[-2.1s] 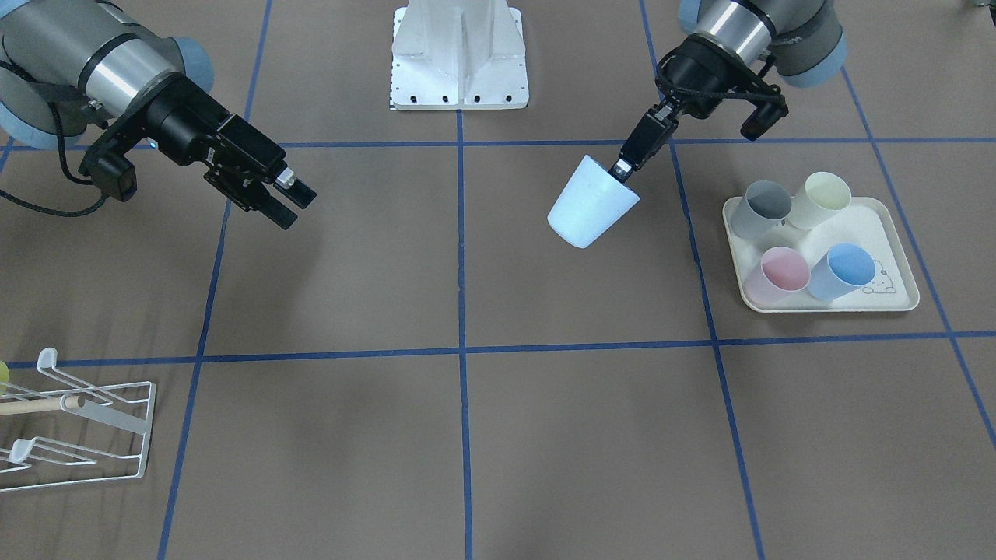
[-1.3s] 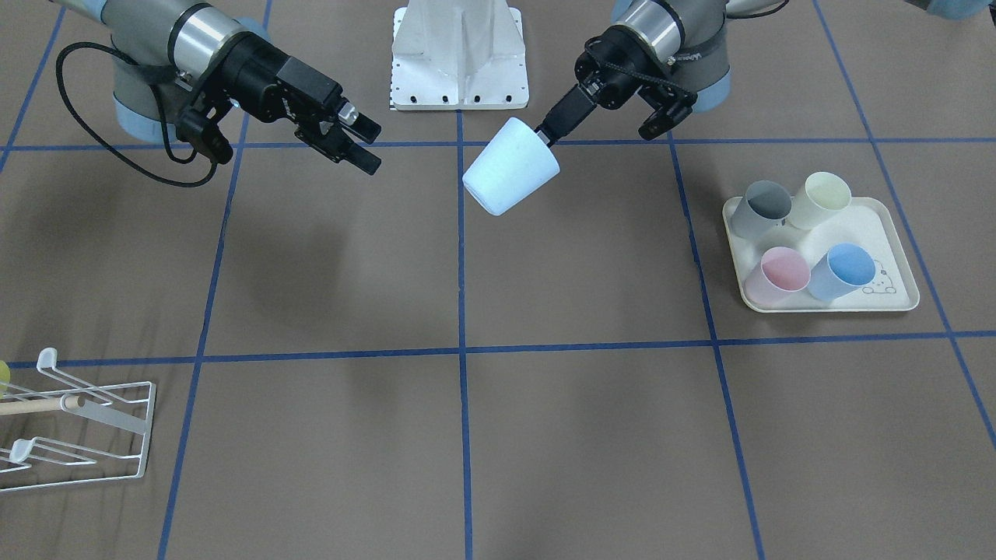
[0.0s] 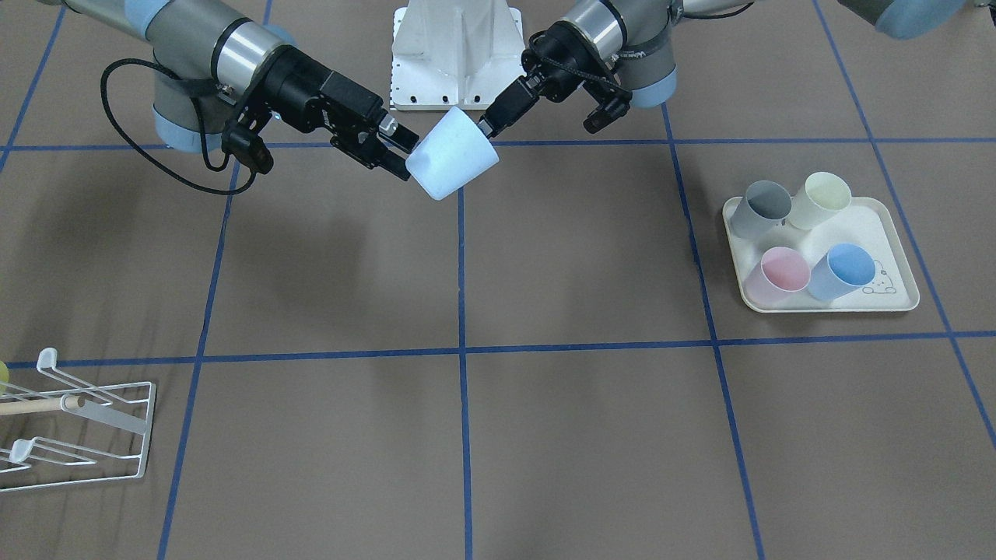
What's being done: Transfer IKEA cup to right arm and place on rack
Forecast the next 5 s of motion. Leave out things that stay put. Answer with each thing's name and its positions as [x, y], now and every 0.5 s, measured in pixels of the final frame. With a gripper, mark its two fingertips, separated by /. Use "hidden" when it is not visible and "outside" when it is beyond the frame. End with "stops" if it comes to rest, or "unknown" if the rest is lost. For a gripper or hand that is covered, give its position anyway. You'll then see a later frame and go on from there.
light blue cup: [451, 152] [441, 151] [430, 149] [423, 148] [403, 164] [354, 208] [306, 252] [243, 286] [139, 292] [55, 294] [17, 287]
robot's left gripper: [462, 149]/[462, 148] [444, 138]/[444, 137] [440, 142]/[440, 142] [431, 143]/[431, 142] [433, 144]/[433, 135] [446, 142]/[444, 119] [458, 143]/[442, 111] [477, 169]/[453, 142] [513, 196]/[481, 182] [573, 202]/[538, 198] [653, 173]/[600, 175]
robot's right gripper: [415, 146]/[411, 173] [419, 155]/[415, 180] [421, 150]/[417, 176] [423, 152]/[419, 177] [423, 162]/[419, 181] [394, 183]/[393, 204] [341, 247]/[330, 269] [252, 307]/[225, 323] [142, 325]/[102, 338] [53, 305]/[6, 318] outside

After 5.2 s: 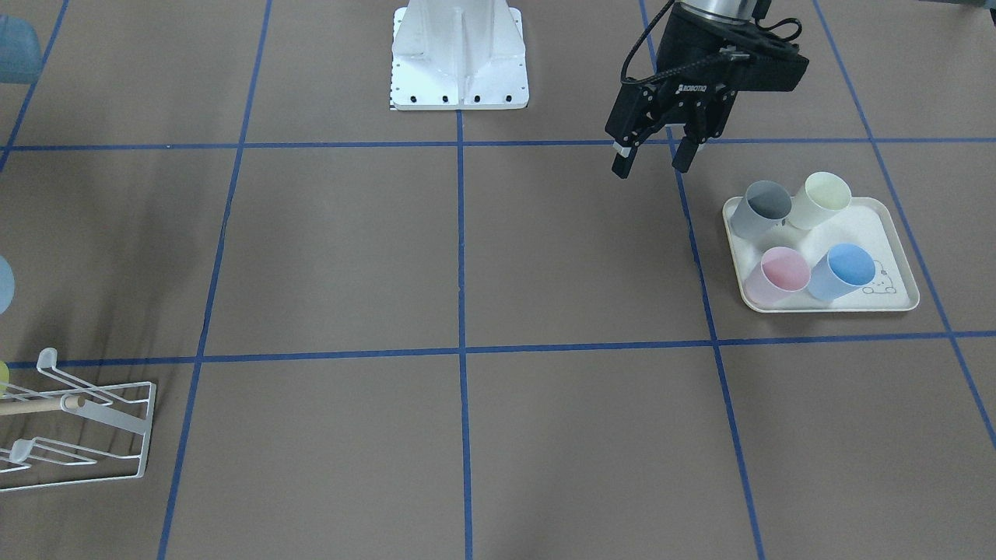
light blue cup: [2, 285] [1, 306] [0, 327] [0, 346] [0, 361] [0, 368] [10, 373] [24, 376] stops
robot's left gripper: [677, 170]/[621, 174] [710, 172]/[653, 177] [711, 174]/[655, 180] [711, 176]/[654, 182] [711, 177]/[654, 184] [712, 178]/[656, 185] [716, 179]/[660, 187] [720, 178]/[664, 186] [807, 176]/[743, 184] [893, 196]/[825, 200] [908, 226]/[846, 227]
robot's right gripper: outside outside outside outside outside outside outside outside outside [50, 261]/outside [187, 231]/[124, 252]

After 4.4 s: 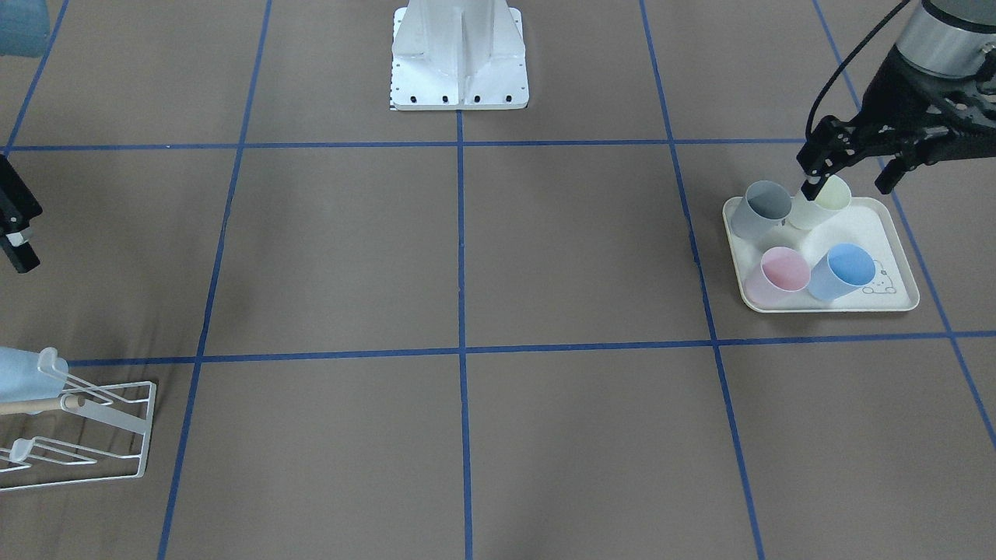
light blue cup: [842, 271] [842, 271] [842, 271] [842, 271] [842, 271] [842, 271] [842, 271] [842, 271] [845, 270] [872, 265] [900, 260]
robot's left gripper: [877, 189]/[808, 194] [909, 215]/[844, 217] [911, 250]/[853, 250] [917, 266]/[863, 266] [914, 269]/[864, 269] [907, 270]/[866, 271] [900, 271]/[866, 272] [894, 271]/[861, 271] [878, 272]/[862, 271] [869, 268]/[868, 267] [924, 260]/[923, 260]
robot's right gripper: [25, 272]/outside [147, 238]/[81, 259] [257, 219]/[200, 240] [303, 210]/[249, 230] [312, 211]/[258, 230] stops

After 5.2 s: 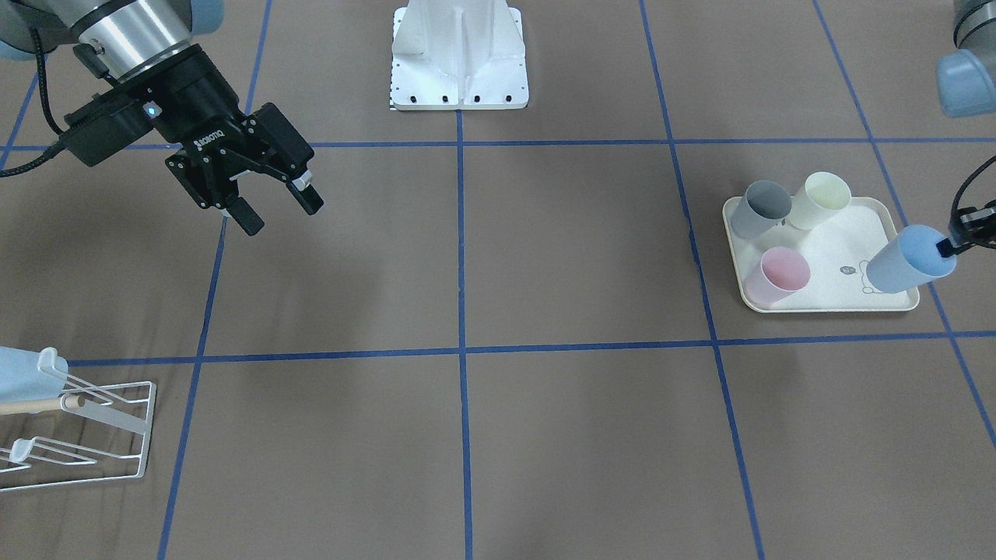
light blue cup: [910, 258] [874, 248] [802, 239] [649, 231] [566, 217] [529, 197] [499, 176] [469, 154] [448, 141] [440, 139] [430, 137]
robot's left gripper: [944, 250]/[943, 250] [975, 221]/[974, 221] [832, 224]/[831, 224] [664, 216]/[664, 217] [567, 197]/[567, 197] [542, 178]/[542, 178] [497, 148]/[497, 148] [469, 132]/[469, 132] [454, 130]/[454, 130] [449, 129]/[449, 129] [436, 122]/[436, 122]
robot's right gripper: [316, 210]/[261, 230] [317, 203]/[265, 224] [324, 191]/[284, 215] [331, 179]/[306, 204] [350, 151]/[338, 183] [383, 125]/[377, 162] [398, 122]/[390, 158] [405, 127]/[395, 161] [414, 129]/[402, 161] [418, 132]/[405, 162] [419, 136]/[406, 165]

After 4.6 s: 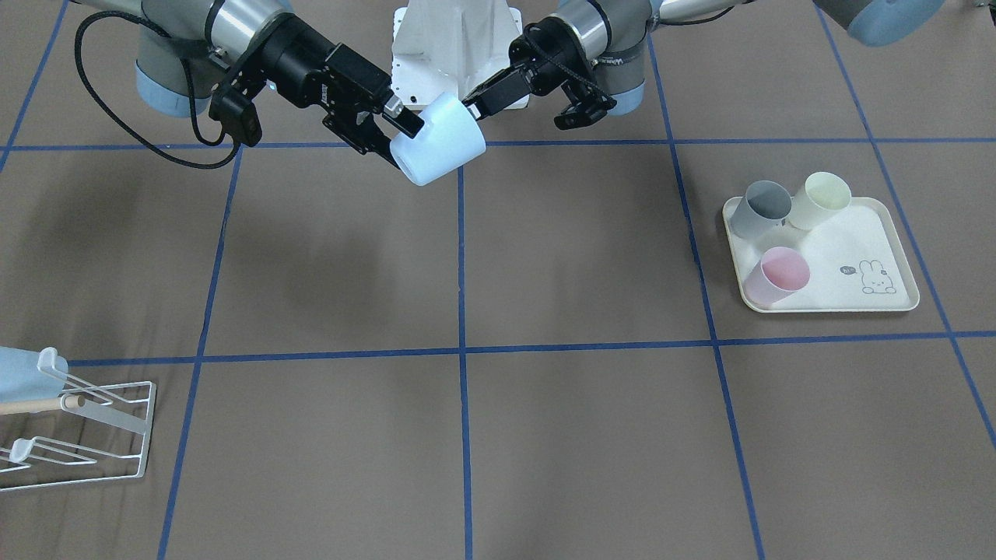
light blue cup: [437, 138] [427, 136] [417, 134] [409, 133] [409, 134] [376, 174] [305, 249] [189, 296] [85, 338] [60, 338] [34, 338]
robot's left gripper: [447, 129]/[447, 129] [431, 119]/[431, 119] [425, 121]/[425, 121] [420, 125]/[420, 125] [427, 134]/[435, 125] [448, 132]/[463, 115] [476, 126]/[481, 98] [509, 135]/[490, 103] [593, 166]/[563, 150] [660, 164]/[618, 158] [667, 165]/[623, 160]
robot's right gripper: [419, 132]/[406, 162] [419, 138]/[406, 167] [420, 140]/[406, 168] [420, 140]/[407, 168] [421, 150]/[411, 170] [396, 170]/[387, 191] [319, 268]/[301, 284] [207, 338]/[176, 346] [88, 366]/[38, 361] [54, 360]/outside [56, 363]/outside

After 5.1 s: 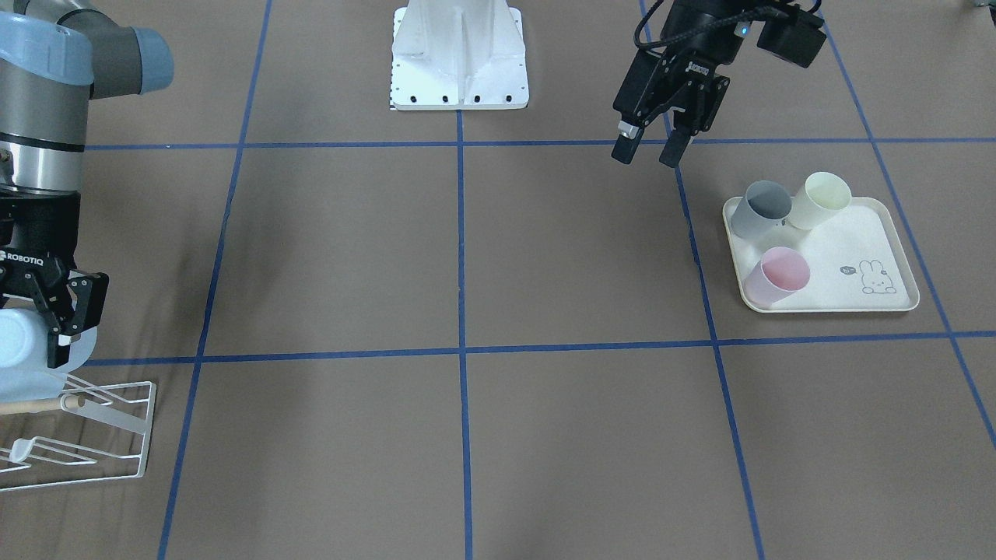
light blue cup: [31, 338] [24, 346] [18, 355] [28, 362] [57, 367] [76, 372] stops
robot's left gripper: [667, 165]/[623, 160] [664, 165]/[621, 160] [662, 164]/[618, 159] [661, 163]/[617, 158] [662, 162]/[618, 157] [662, 162]/[618, 156] [676, 161]/[631, 158] [784, 164]/[733, 166] [877, 149]/[821, 152] [902, 155]/[848, 159] [896, 184]/[847, 190]
robot's right gripper: [54, 364]/outside [42, 374]/outside [34, 384]/outside [33, 390]/outside [41, 401]/outside [65, 396]/outside [73, 371]/outside [97, 311]/[8, 306] [213, 255]/[147, 260] [304, 191]/[249, 202] [335, 162]/[287, 181]

